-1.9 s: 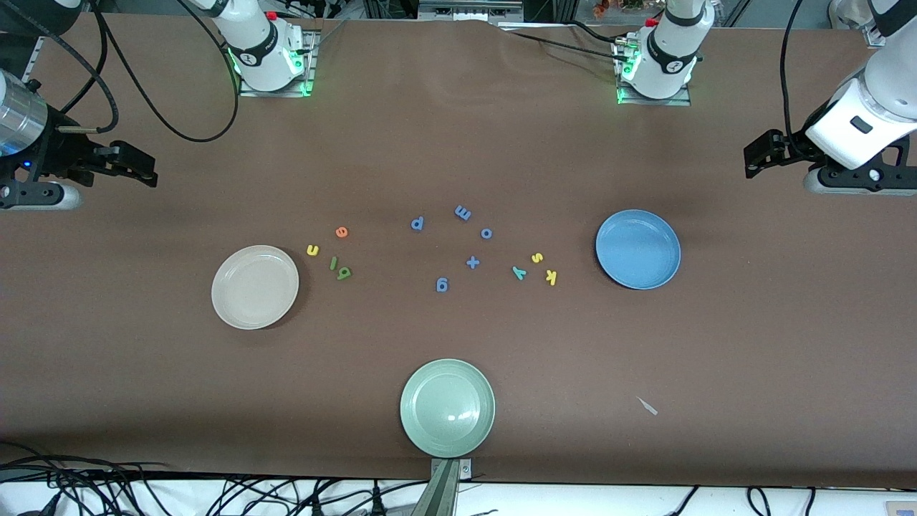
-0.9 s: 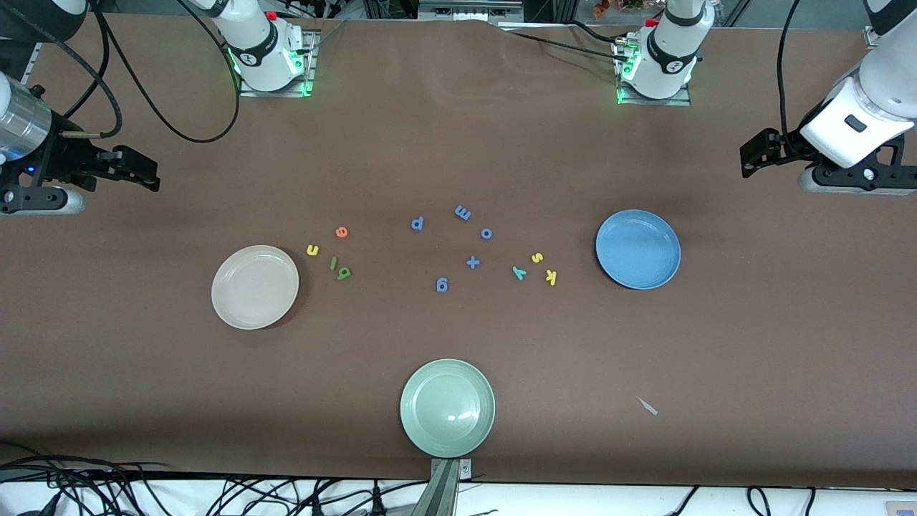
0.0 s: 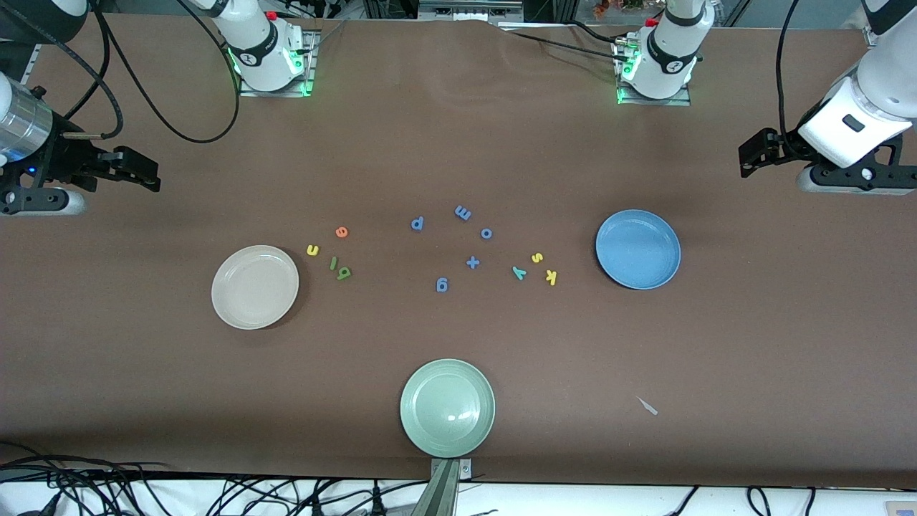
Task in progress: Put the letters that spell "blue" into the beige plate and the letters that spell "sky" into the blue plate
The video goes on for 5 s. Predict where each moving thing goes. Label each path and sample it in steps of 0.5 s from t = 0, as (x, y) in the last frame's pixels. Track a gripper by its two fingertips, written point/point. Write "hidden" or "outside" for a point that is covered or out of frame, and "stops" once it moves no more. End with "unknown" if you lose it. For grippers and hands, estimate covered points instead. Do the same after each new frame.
robot's left gripper: (744, 172)/(803, 173) (744, 171)/(802, 173) (744, 171)/(802, 173) (744, 171)/(802, 173) (744, 171)/(803, 173) (744, 171)/(803, 173) (744, 171)/(803, 173) (745, 171)/(804, 173) (745, 172)/(804, 174) (741, 172)/(800, 174) (692, 201)/(745, 209)
robot's right gripper: (99, 187)/(156, 187) (100, 187)/(157, 187) (100, 187)/(158, 187) (101, 187)/(158, 187) (104, 188)/(161, 188) (105, 189)/(162, 188) (107, 189)/(164, 188) (107, 190)/(164, 188) (120, 192)/(175, 189) (191, 208)/(240, 206) (261, 220)/(302, 223)

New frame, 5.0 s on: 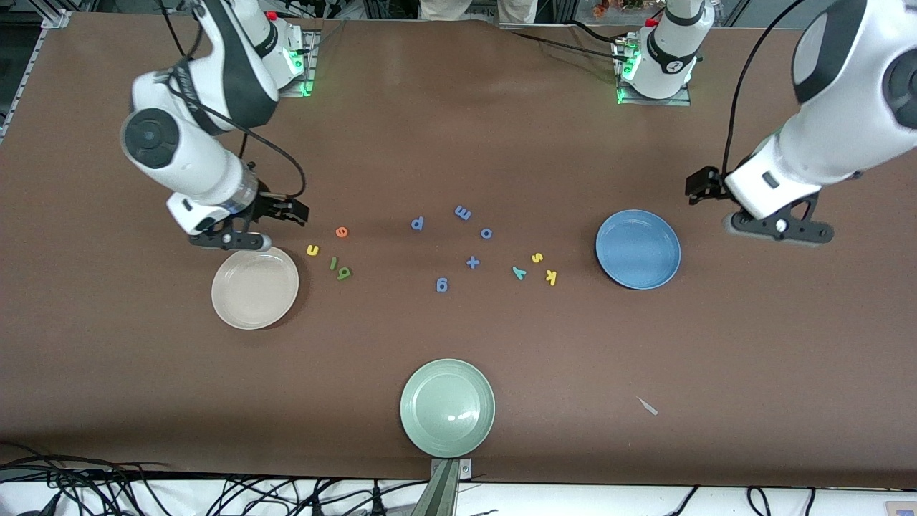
yellow letter k: (550, 277) (550, 277) (550, 277) hidden hidden hidden hidden hidden hidden (626, 262) (626, 262)
robot's left gripper: (693, 200)/(746, 208) (648, 233)/(694, 244) (588, 257)/(629, 270) (549, 261)/(585, 272) (539, 262)/(572, 272) (543, 268)/(567, 276) (550, 273)/(559, 276) (585, 274)/(595, 277) (627, 261)/(639, 265) (581, 252)/(618, 261) (530, 252)/(568, 248)
robot's right gripper: (259, 220)/(301, 223) (279, 221)/(316, 228) (287, 233)/(322, 241) (294, 241)/(328, 249) (297, 246)/(329, 254) (302, 251)/(323, 257) (308, 252)/(317, 255) (292, 247)/(302, 249) (263, 258)/(275, 260) (256, 260)/(279, 264) (303, 240)/(330, 248)

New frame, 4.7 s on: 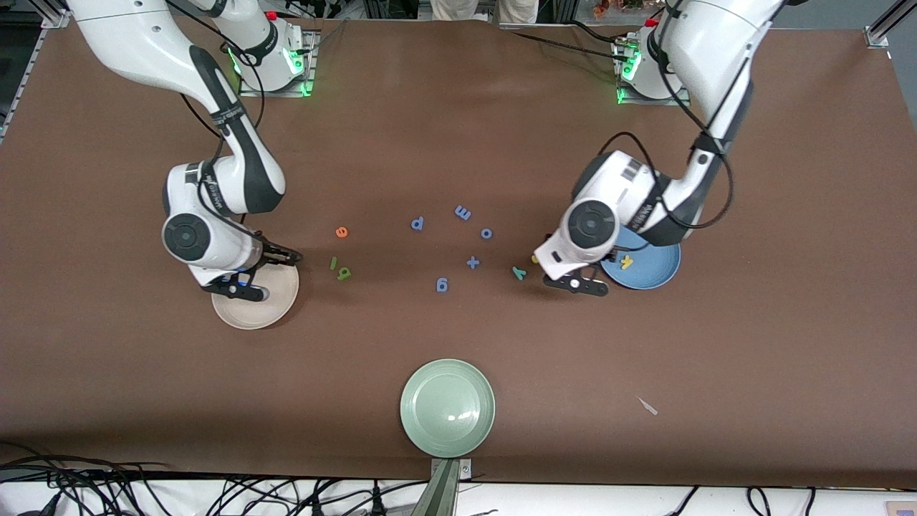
yellow letter s: (537, 258) hidden hidden hidden hidden hidden hidden hidden hidden hidden (615, 249)
robot's left gripper: (557, 248)/(596, 255) (529, 257)/(565, 244) (528, 275)/(547, 244) (537, 281)/(546, 248) (532, 275)/(538, 250) (537, 267)/(539, 257) (546, 269)/(547, 259) (597, 267)/(601, 257) (608, 259)/(621, 243) (572, 265)/(599, 236) (521, 282)/(549, 257)
robot's right gripper: (264, 254)/(290, 260) (318, 233)/(345, 242) (331, 226)/(356, 234) (332, 224)/(356, 232) (334, 224)/(356, 232) (342, 227)/(350, 230) (319, 230)/(323, 231) (312, 230)/(334, 236) (327, 232)/(350, 238) (330, 235)/(352, 241) (337, 238)/(346, 241)

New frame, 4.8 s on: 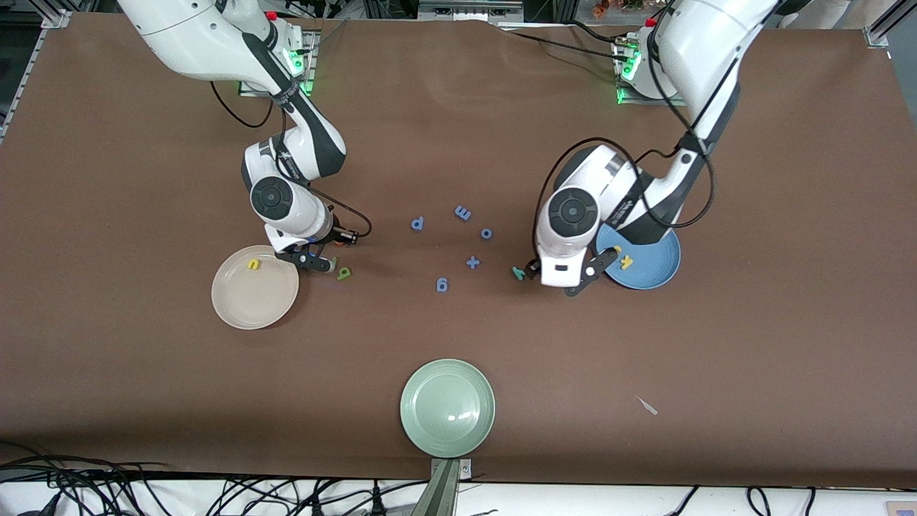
green letter l: (332, 262) (332, 262) (332, 262) (332, 262) (332, 262) hidden hidden hidden hidden hidden (287, 290)
teal letter y: (519, 272) hidden hidden hidden hidden hidden hidden hidden hidden (651, 255) (651, 255)
robot's left gripper: (539, 269)/(568, 242) (516, 287)/(542, 263) (512, 280)/(531, 264) (515, 277)/(522, 271) (547, 277)/(556, 271) (619, 255)/(629, 250) (632, 248)/(663, 239) (647, 227)/(695, 221) (711, 204)/(766, 211) (707, 192)/(759, 207) (738, 184)/(793, 198)
robot's right gripper: (334, 237)/(349, 241) (337, 238)/(346, 241) (324, 238)/(334, 240) (279, 255)/(291, 255) (261, 273)/(281, 271) (279, 269)/(305, 271) (315, 258)/(338, 263) (323, 258)/(342, 262) (330, 260)/(335, 261) (307, 269)/(311, 270) (263, 278)/(279, 277)

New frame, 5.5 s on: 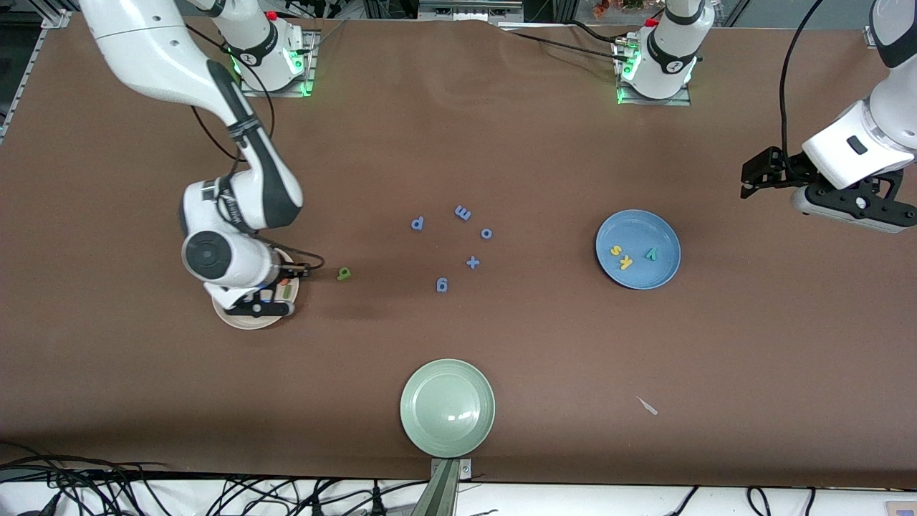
robot's left gripper: (745, 193)/(802, 207) (745, 188)/(802, 201) (742, 183)/(800, 197) (742, 183)/(800, 196) (742, 182)/(800, 196) (740, 181)/(797, 194) (737, 178)/(794, 192) (738, 175)/(797, 189) (746, 175)/(804, 188) (750, 176)/(809, 189) (761, 169)/(818, 179)
robot's right gripper: (274, 274)/(300, 274) (318, 265)/(343, 270) (322, 268)/(348, 273) (327, 266)/(353, 271) (330, 264)/(356, 269) (338, 269)/(364, 275) (334, 272)/(361, 277) (334, 276)/(360, 280) (333, 278)/(359, 282) (341, 280)/(354, 282) (336, 281)/(349, 283)

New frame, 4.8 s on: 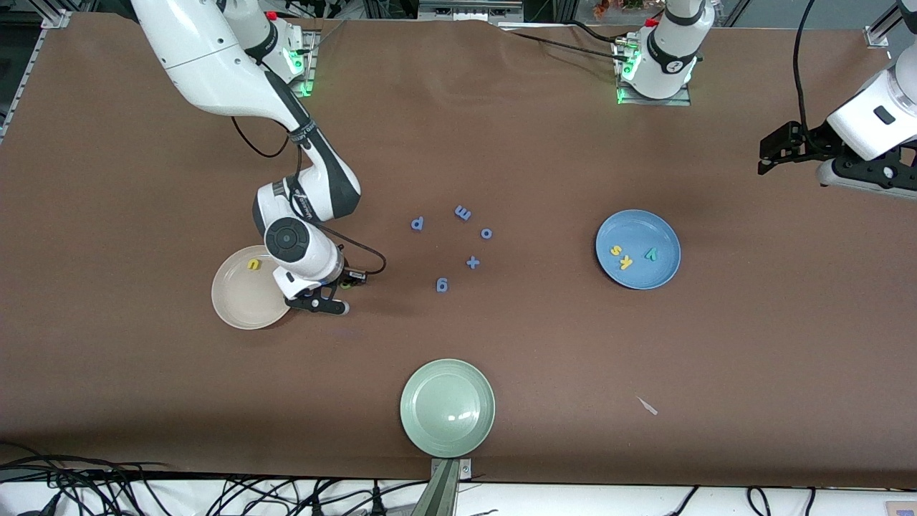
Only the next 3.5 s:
green letter b: (347, 281) hidden hidden (269, 287) stops
robot's right gripper: (341, 280)/(353, 282) (309, 287)/(323, 287) (279, 286)/(293, 285) (254, 282)/(288, 280) (261, 275)/(303, 273) (205, 215)/(256, 214) (159, 182)/(214, 179) (151, 183)/(206, 181)

